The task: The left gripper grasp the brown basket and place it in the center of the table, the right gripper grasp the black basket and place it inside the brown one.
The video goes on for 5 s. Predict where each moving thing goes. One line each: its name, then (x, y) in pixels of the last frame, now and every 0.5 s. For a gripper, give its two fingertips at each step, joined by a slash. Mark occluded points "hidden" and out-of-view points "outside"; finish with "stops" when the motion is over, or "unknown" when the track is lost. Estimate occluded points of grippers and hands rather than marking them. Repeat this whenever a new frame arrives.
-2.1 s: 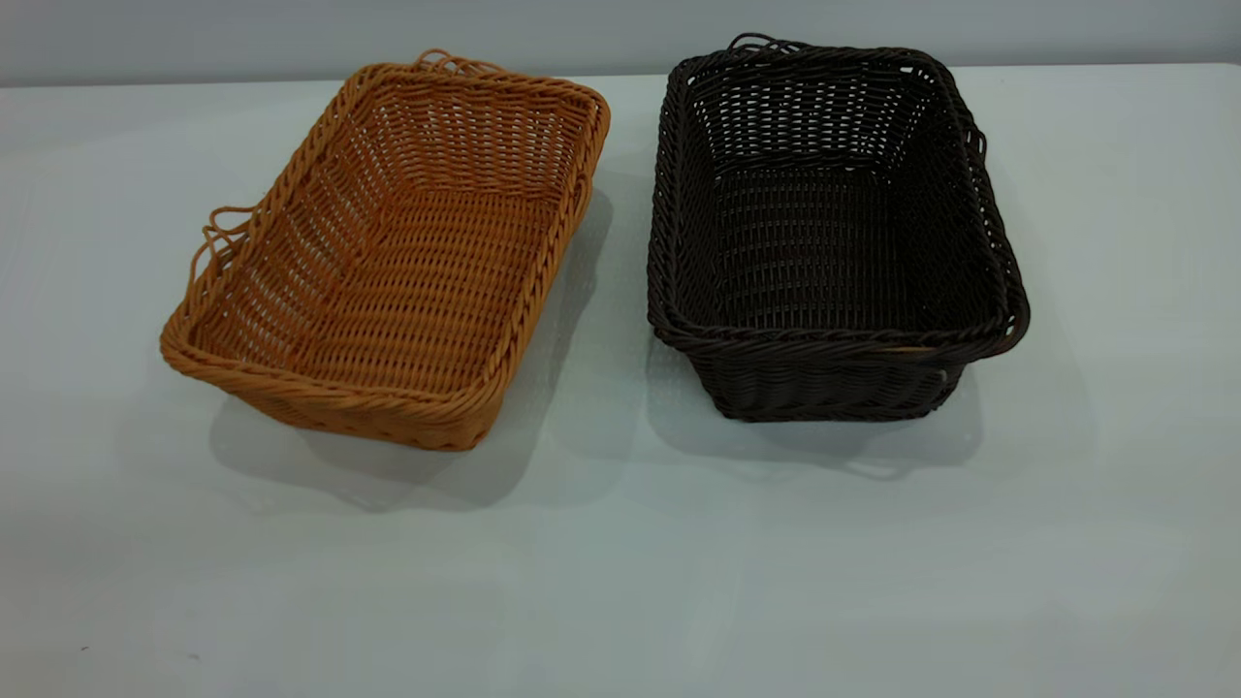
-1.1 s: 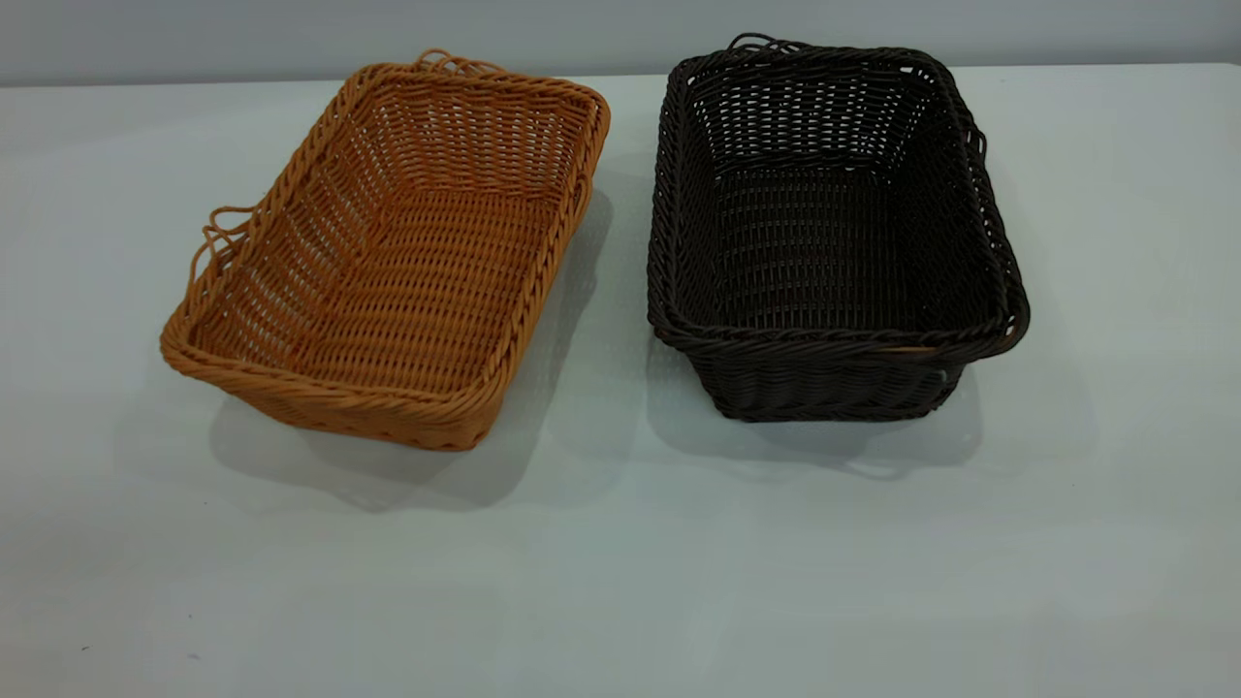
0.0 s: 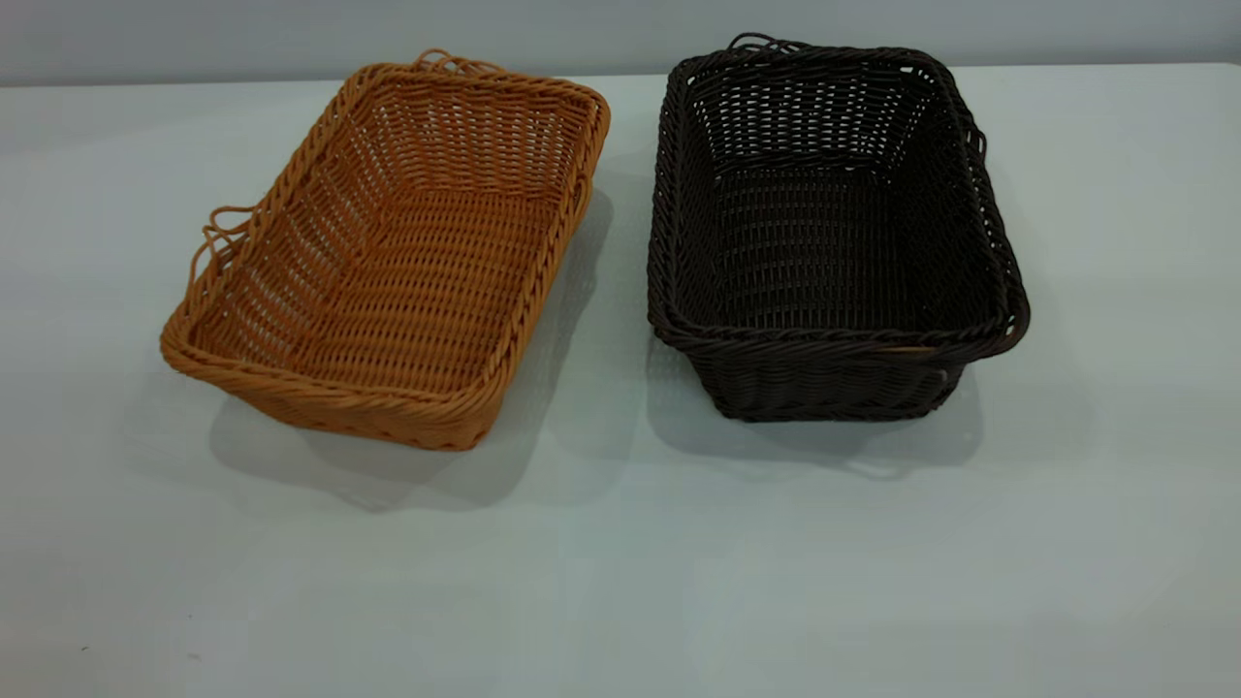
brown wicker basket: (396, 256) (396, 256) (396, 256) (396, 256) (396, 256) (395, 256) (391, 255) (396, 252) (426, 245) (511, 311) (569, 348)
black wicker basket: (830, 233) (830, 233) (830, 233) (830, 233) (830, 233) (830, 232) (826, 225) (838, 181) (890, 45) (931, 7) (945, 0)
robot's left gripper: outside outside outside outside outside (100, 46)/(185, 53) (244, 199)/(312, 208) (283, 236)/(294, 237) (325, 202)/(333, 206) (534, 216)/(534, 226) (579, 236)/(577, 251)
robot's right gripper: outside (989, 254)/(1078, 274) (669, 277)/(741, 379) (705, 276)/(745, 365) (783, 340)/(813, 416) (803, 336)/(829, 412) (802, 337)/(829, 411) (817, 362)/(822, 375) (958, 138)/(965, 152) (1090, 62)/(1099, 75) (1093, 11)/(1102, 25)

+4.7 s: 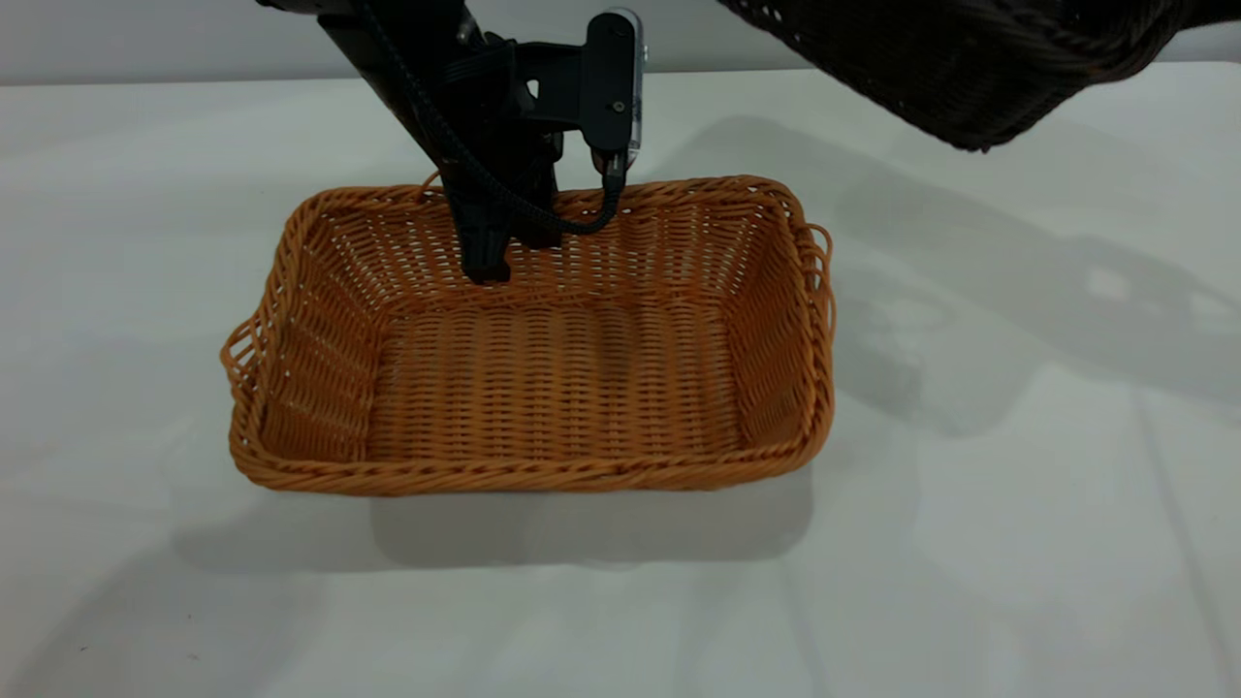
brown wicker basket: (535, 337) (586, 353) (589, 355) (592, 358) (594, 356) (596, 353) (604, 348) (622, 339) (640, 331) (652, 326) (652, 326)
black wicker basket: (942, 0) (940, 2) (774, 49) (608, 96) (566, 160) (593, 233) (615, 277) (631, 277) (647, 277) (657, 280) (655, 285)
robot's left gripper: (551, 230)/(550, 240) (605, 226)/(604, 259) (619, 134)/(620, 194) outside outside outside outside outside outside outside outside
robot's right gripper: (1093, 19)/(1103, 33) (1092, 11)/(1101, 25) (1100, 10)/(1109, 25) (981, 62)/(992, 74) (802, 179)/(816, 186) (810, 287)/(824, 292) (890, 267)/(903, 271) (898, 253)/(911, 256) (853, 269)/(913, 280) outside outside

